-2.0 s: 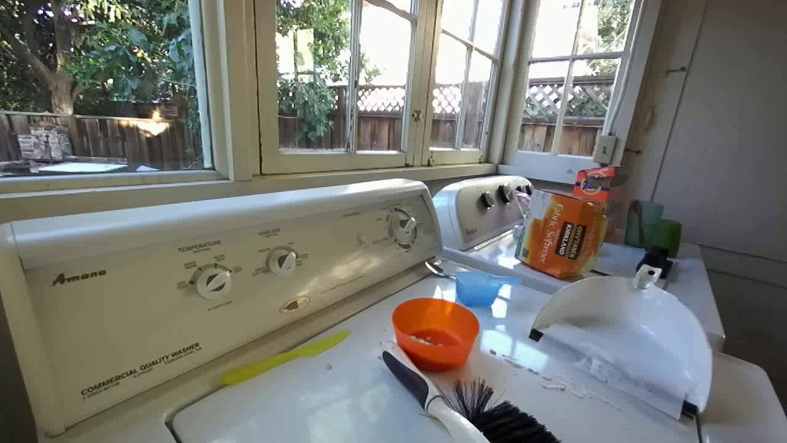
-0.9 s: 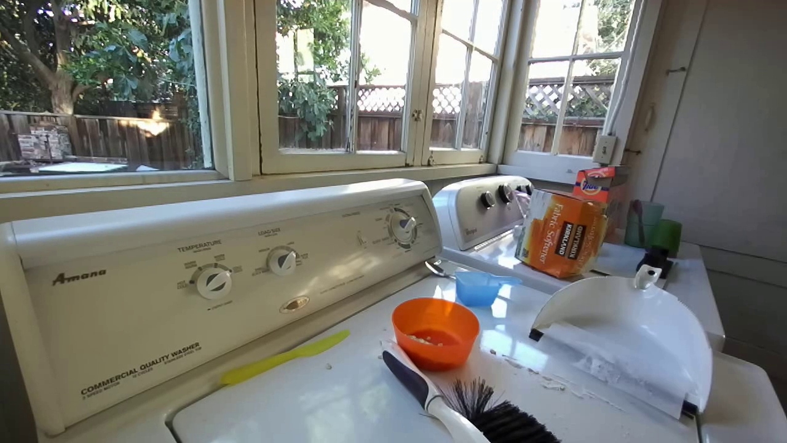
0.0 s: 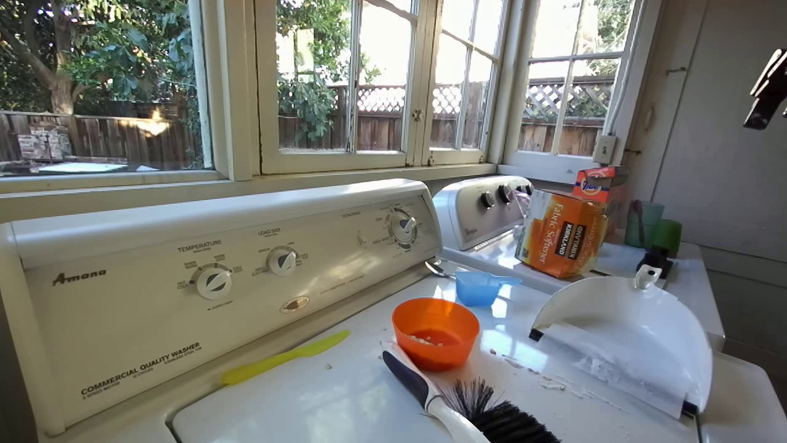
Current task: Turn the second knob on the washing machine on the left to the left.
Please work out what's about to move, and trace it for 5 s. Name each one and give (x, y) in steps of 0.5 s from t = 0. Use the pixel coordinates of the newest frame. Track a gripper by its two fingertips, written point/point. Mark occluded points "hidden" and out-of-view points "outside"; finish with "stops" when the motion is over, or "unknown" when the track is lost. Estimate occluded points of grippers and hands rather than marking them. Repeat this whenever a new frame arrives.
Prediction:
gripper: (753, 129)/outside (748, 128)/outside (673, 136)/(736, 122) (604, 161)/(669, 149) (555, 170)/(628, 162) (543, 171)/(615, 164) (532, 166)/(600, 160) (493, 182)/(553, 180) (446, 213)/(476, 221) (406, 222)/(412, 232) (384, 227)/(383, 239)

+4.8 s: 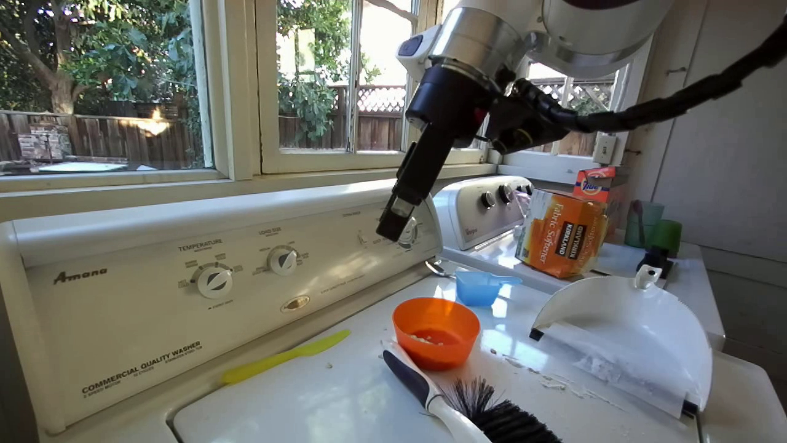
gripper: (387, 227)/(387, 239) (379, 219)/(377, 230) (360, 204)/(343, 206) (370, 219)/(344, 218) (365, 220)/(339, 219) (366, 221)/(339, 220) (393, 232)/(359, 226) (417, 235)/(376, 230) (402, 247)/(357, 246) (392, 253)/(347, 261) (354, 246)/(311, 257)

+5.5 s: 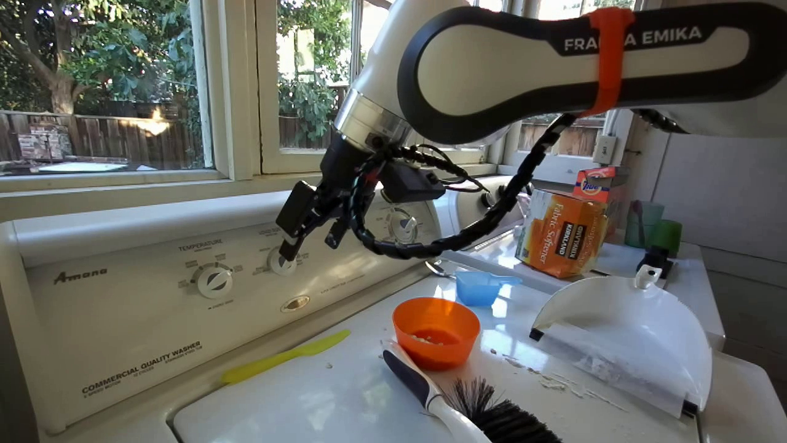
gripper: (330, 246)/(289, 257) (317, 251)/(291, 259) (317, 255)/(289, 264) (323, 252)/(283, 265) (310, 264)/(292, 271) (303, 265)/(297, 268) (313, 255)/(284, 265) (319, 248)/(281, 261) (320, 252)/(283, 266) (316, 253)/(280, 267) (312, 255)/(276, 270)

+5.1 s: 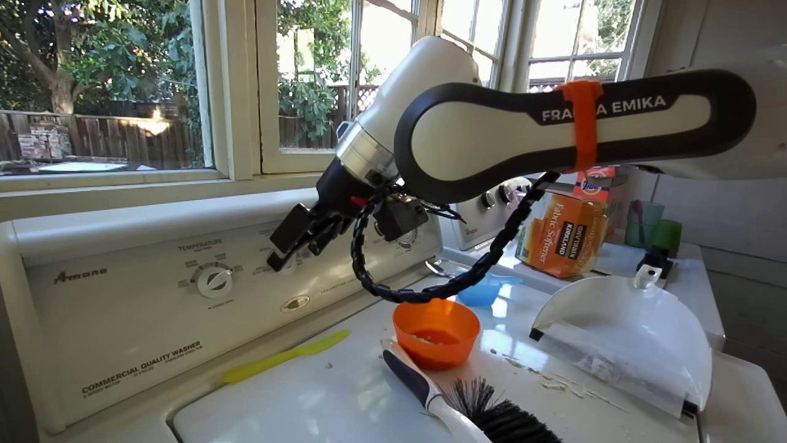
gripper: (312, 253)/(276, 268) (310, 248)/(273, 263) (299, 258)/(273, 269) (294, 258)/(282, 263) (290, 257)/(284, 260) (290, 257)/(285, 261) (290, 257)/(286, 262) (293, 258)/(290, 265) (329, 296)/(329, 302) (332, 276)/(334, 304) (319, 243)/(315, 288)

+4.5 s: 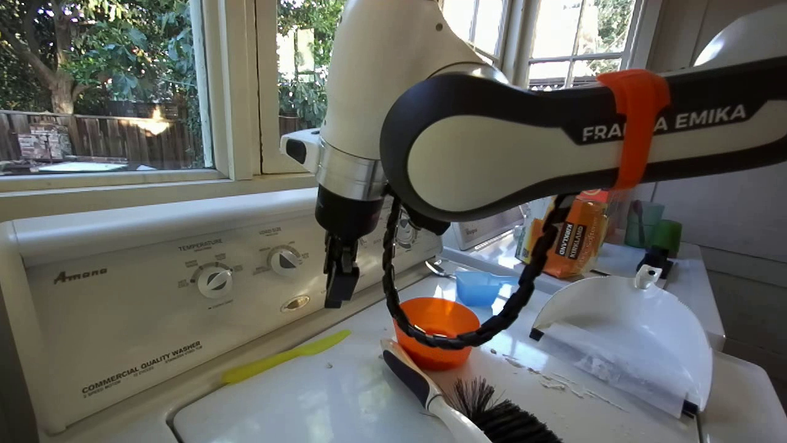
gripper: (331, 274)/(334, 303) (318, 242)/(313, 287) (309, 242)/(293, 285) (297, 254)/(286, 276) (292, 257)/(287, 265) (292, 259)/(286, 265) (293, 261)/(285, 264) (292, 263)/(284, 262) (292, 264)/(283, 262) (288, 257)/(268, 250) (261, 227)/(211, 205)

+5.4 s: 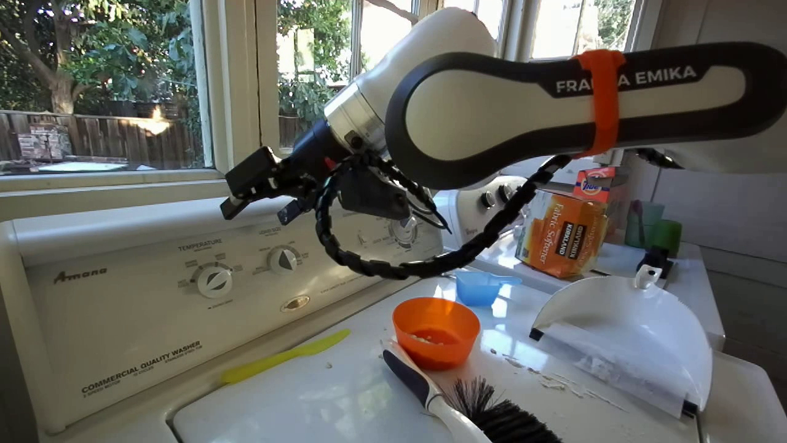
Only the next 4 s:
gripper: (279, 221)/(228, 216) (279, 217)/(222, 218) (309, 236)/(254, 246) (324, 254)/(270, 272) (323, 255)/(267, 276) (341, 295)/(276, 327) (352, 317)/(278, 358) (386, 306)/(338, 360) (388, 280)/(351, 336)

